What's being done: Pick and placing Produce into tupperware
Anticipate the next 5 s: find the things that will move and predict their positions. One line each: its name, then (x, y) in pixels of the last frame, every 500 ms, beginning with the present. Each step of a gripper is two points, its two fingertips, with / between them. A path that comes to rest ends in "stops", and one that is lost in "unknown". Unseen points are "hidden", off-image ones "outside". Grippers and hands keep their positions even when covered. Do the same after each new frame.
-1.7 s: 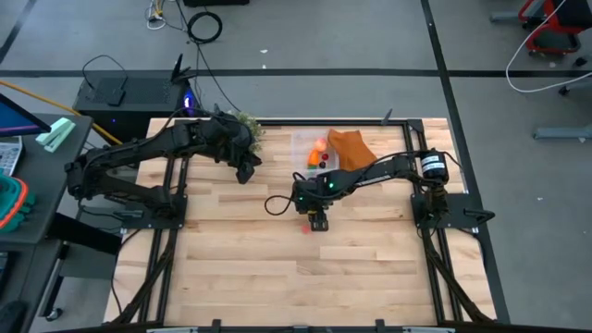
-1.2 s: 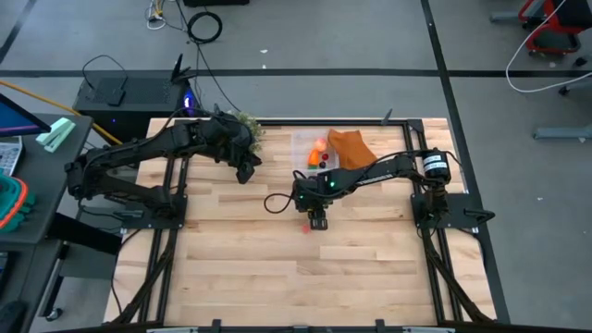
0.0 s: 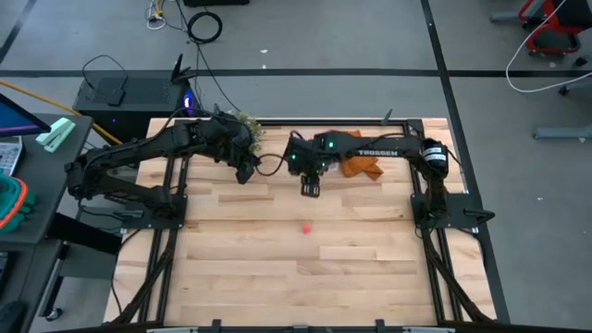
robot's right gripper: (306, 181)/(307, 171) (308, 153)/(312, 144) (305, 152)/(312, 147) (297, 148)/(306, 146) (298, 145)/(307, 144) (298, 143)/(307, 142) (298, 148)/(307, 147) stops

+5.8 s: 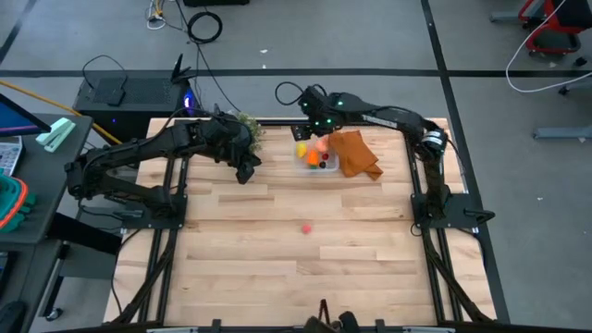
robot's left gripper: (260, 161)/(261, 163) (260, 161)/(261, 163) (263, 166)/(264, 168) (288, 171)/(288, 174) (328, 200)/(329, 205) (328, 203)/(328, 210) (317, 215)/(317, 228) (309, 220)/(310, 235) stops
robot's right gripper: (301, 137)/(312, 134) (341, 149)/(342, 148) (362, 196)/(362, 196) (379, 223)/(379, 223) (389, 227)/(389, 226) (390, 223)/(390, 223) stops

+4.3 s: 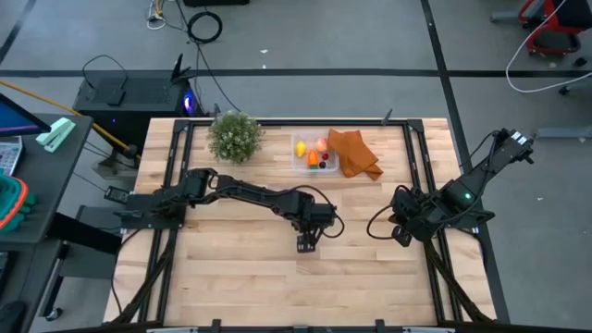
robot's left gripper: (309, 224)/(311, 238) (309, 224)/(310, 238) (307, 223)/(309, 237) (307, 225)/(309, 236) (308, 226)/(309, 234) (324, 194)/(326, 202) (322, 150)/(326, 157) (312, 134)/(317, 139) (301, 141)/(306, 146) (302, 154)/(307, 160) (303, 153)/(307, 159)

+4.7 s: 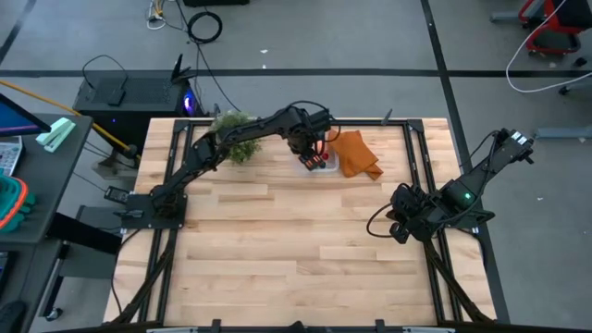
robot's left gripper: (301, 154)/(306, 160) (303, 155)/(308, 161) (302, 159)/(307, 165) (303, 160)/(307, 165) (303, 160)/(307, 166) (303, 160)/(308, 166) (303, 160)/(308, 167) (306, 158)/(310, 165) (341, 125)/(346, 132) (356, 58)/(357, 62) (325, 50)/(325, 50)

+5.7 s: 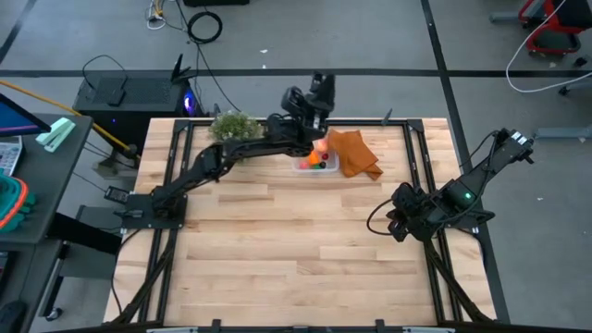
robot's left gripper: (329, 73)/(329, 73) (334, 74)/(333, 74) (353, 92)/(353, 92) (393, 121)/(393, 121) (304, 70)/(304, 70) (328, 82)/(328, 82) (312, 133)/(312, 133) (225, 134)/(225, 134) (184, 141)/(184, 141) (163, 148)/(163, 148) (202, 158)/(202, 159)

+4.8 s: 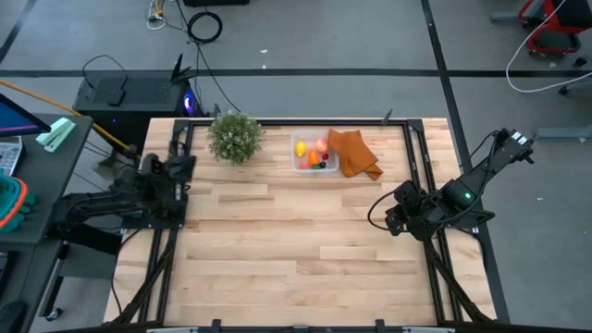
robot's left gripper: (195, 156)/(195, 156) (226, 173)/(226, 173) (231, 183)/(231, 184) (235, 202)/(235, 202) stops
robot's right gripper: (386, 212)/(386, 212) (383, 205)/(383, 205) (383, 205)/(383, 205) (384, 204)/(384, 204) (383, 199)/(383, 199) (376, 199)/(376, 199) (368, 216)/(368, 216) (365, 205)/(365, 205) (364, 197)/(364, 197) (376, 180)/(376, 180) (380, 180)/(380, 180)

